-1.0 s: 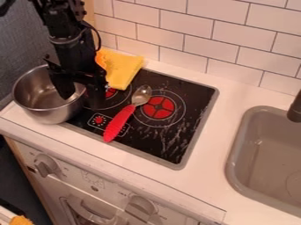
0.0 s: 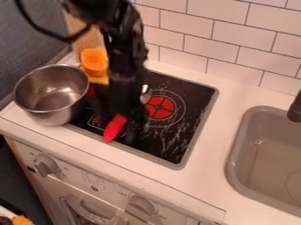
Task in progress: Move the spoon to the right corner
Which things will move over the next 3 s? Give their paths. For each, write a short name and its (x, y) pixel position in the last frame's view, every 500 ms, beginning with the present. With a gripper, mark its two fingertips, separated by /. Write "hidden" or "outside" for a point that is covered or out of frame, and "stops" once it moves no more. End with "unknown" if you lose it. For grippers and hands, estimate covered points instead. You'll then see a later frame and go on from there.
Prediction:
red-handled metal spoon: (127, 113) (127, 113) (125, 122) (160, 140) (176, 144) (179, 145) (183, 145)
black robot gripper: (102, 127)/(131, 141) (113, 119)/(131, 128) (112, 126)/(128, 134) (146, 144)/(163, 154) (159, 150)/(178, 160) (161, 151)/(181, 161) (162, 153)/(183, 163)

